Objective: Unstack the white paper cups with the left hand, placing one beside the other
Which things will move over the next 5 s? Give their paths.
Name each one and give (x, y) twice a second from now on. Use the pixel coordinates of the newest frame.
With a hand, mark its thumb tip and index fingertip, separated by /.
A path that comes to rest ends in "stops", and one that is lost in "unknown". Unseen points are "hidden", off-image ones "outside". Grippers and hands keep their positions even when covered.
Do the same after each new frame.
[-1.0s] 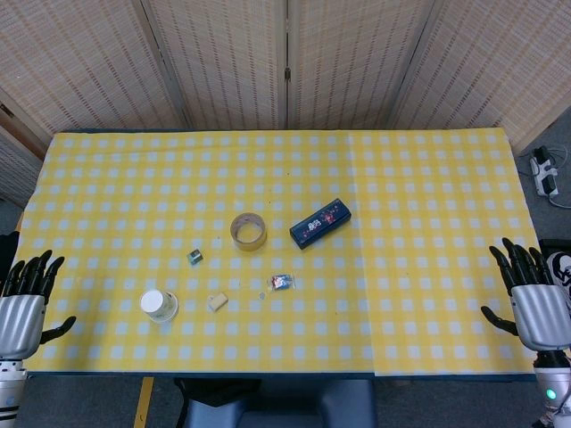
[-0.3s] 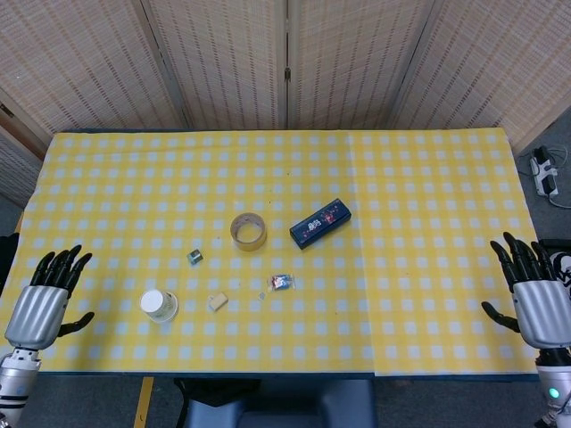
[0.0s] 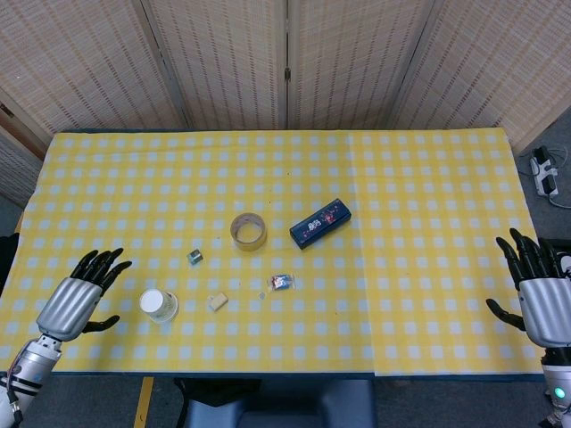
white paper cup: (159, 305) (159, 305) (159, 305) (159, 305) (159, 305) (160, 303) (157, 292) (143, 282) (130, 289) (130, 298) (131, 299)
left robot hand: (118, 317)/(130, 263) (144, 318)/(164, 281) (152, 318)/(170, 286) (149, 315)/(166, 288) (149, 313)/(165, 289) (149, 312)/(163, 290) (146, 304)/(161, 280) (131, 296)/(146, 271) (121, 302)/(135, 277) (123, 308)/(137, 284) (127, 308)/(140, 285)

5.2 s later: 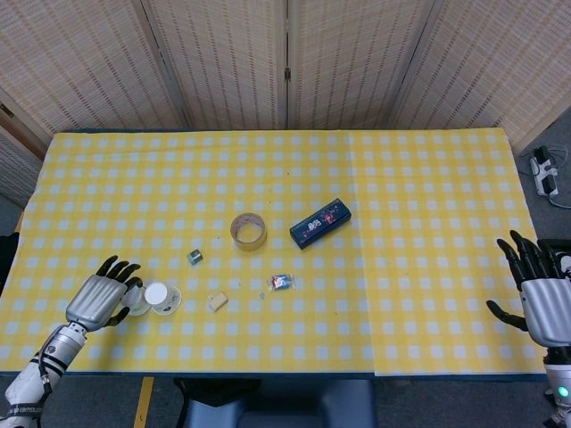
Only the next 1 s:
left robot hand: (128, 309)/(141, 285) (127, 307)/(142, 278) (99, 293)/(106, 253)

